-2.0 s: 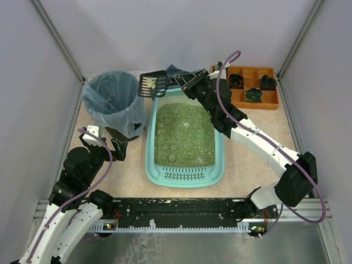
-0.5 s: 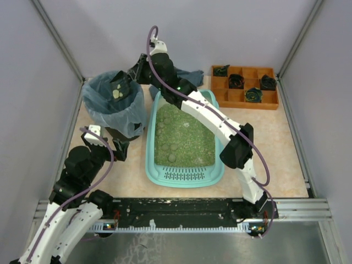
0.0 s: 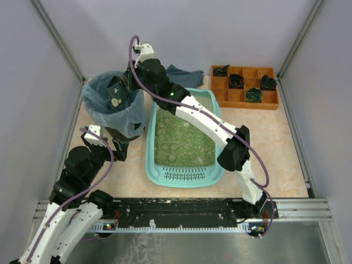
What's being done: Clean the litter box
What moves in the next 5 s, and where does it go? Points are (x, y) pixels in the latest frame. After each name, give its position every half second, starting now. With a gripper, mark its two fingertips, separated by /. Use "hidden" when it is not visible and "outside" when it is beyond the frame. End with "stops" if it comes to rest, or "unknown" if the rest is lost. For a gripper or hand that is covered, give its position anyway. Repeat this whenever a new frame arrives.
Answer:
black slotted litter scoop: (119, 88) (118, 85) (120, 85) (133, 83) (151, 79) (168, 89) (190, 107) (191, 111) (186, 113) (179, 112) (178, 120)
robot's right gripper: (121, 77)/(123, 77) (112, 76)/(113, 75) (119, 80)/(120, 79) (131, 81)/(133, 80) (154, 66)/(155, 66) (184, 76)/(185, 76) (202, 100)/(203, 101) (201, 106)/(202, 106) (192, 101)/(193, 101) (183, 102)/(184, 102) (183, 111)/(184, 111)

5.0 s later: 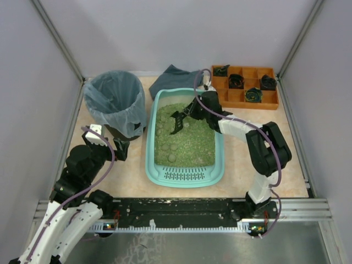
black slotted litter scoop: (178, 120) (179, 120) (187, 120) (195, 119) (198, 119) (196, 118) (197, 115) (191, 115) (188, 112) (183, 104) (165, 86)
green litter clump: (167, 125) (170, 121) (179, 118) (187, 115) (191, 115) (190, 116) (189, 115) (183, 115) (178, 115) (179, 111) (161, 92)
robot's right gripper: (183, 111)/(184, 111) (189, 111)/(190, 111) (198, 113)/(199, 114) (212, 115)/(212, 115) (217, 115)/(217, 116) (213, 114)/(213, 114) (212, 112)/(212, 113) (211, 109)/(212, 110) (204, 108)/(205, 109) (201, 100)/(202, 101) (182, 74)/(182, 75)

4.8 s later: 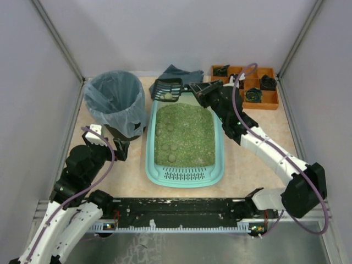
black slotted litter scoop: (173, 90) (151, 78) (137, 75) (128, 77) (121, 80) (131, 77) (141, 74) (175, 94) (194, 116) (192, 131) (185, 130)
green litter clump: (168, 96) (147, 85) (135, 83) (128, 88) (121, 96) hidden hidden hidden hidden hidden hidden
robot's right gripper: (190, 84)/(190, 85) (167, 71)/(168, 72) (142, 65)/(143, 66) (125, 71)/(126, 71) (121, 72)/(122, 71) (123, 73)/(124, 72) (139, 63)/(141, 63) (193, 82)/(194, 83) (210, 116)/(211, 117) (203, 123)/(204, 124) (194, 122)/(195, 122)

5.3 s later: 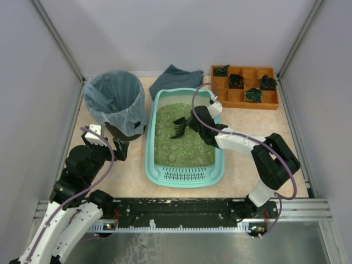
black slotted litter scoop: (180, 128) (178, 129) (177, 132) (187, 123) (196, 120) (198, 121) (199, 122) (195, 124) (196, 122) (193, 120) (182, 101)
green litter clump: (168, 124) (168, 126) (169, 129) (179, 119) (189, 115) (190, 118) (190, 120) (186, 124) (188, 128) (184, 124) (172, 107)
robot's right gripper: (189, 120)/(190, 120) (184, 119)/(185, 120) (187, 124)/(188, 124) (197, 118)/(197, 119) (213, 113)/(213, 114) (215, 119)/(215, 119) (217, 117)/(217, 118) (212, 119)/(212, 119) (212, 118)/(212, 118) (209, 114)/(209, 115) (201, 96)/(201, 97)

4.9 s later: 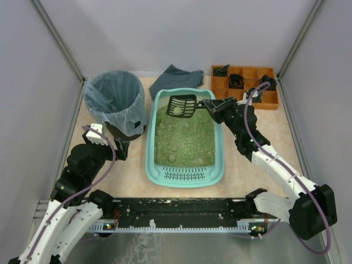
black slotted litter scoop: (186, 106) (162, 84) (140, 80) (126, 79) (122, 83) (152, 88) (197, 107) (193, 130) (183, 131) (173, 129) (171, 129)
green litter clump: (177, 111) (153, 91) (133, 89) (123, 89) hidden hidden hidden hidden hidden hidden hidden
robot's right gripper: (204, 101)/(204, 102) (179, 77)/(179, 78) (151, 71)/(152, 71) (124, 71)/(125, 70) (119, 73)/(121, 73) (163, 70)/(164, 70) (211, 107)/(212, 107) (203, 123)/(204, 124) (192, 123)/(193, 124) (179, 120)/(180, 120) (178, 122)/(179, 123)

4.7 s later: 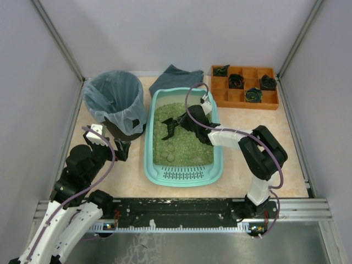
black slotted litter scoop: (169, 128) (172, 130) (178, 129) (188, 123) (193, 118) (193, 117) (191, 121) (188, 125) (179, 122) (171, 121) (172, 124)
robot's right gripper: (178, 120)/(178, 120) (180, 123)/(181, 124) (190, 119)/(191, 120) (206, 117)/(207, 118) (209, 115)/(209, 115) (209, 112)/(209, 113) (207, 111)/(207, 112) (198, 116)/(199, 116) (187, 111)/(188, 112) (178, 112)/(178, 113) (180, 118)/(181, 119)

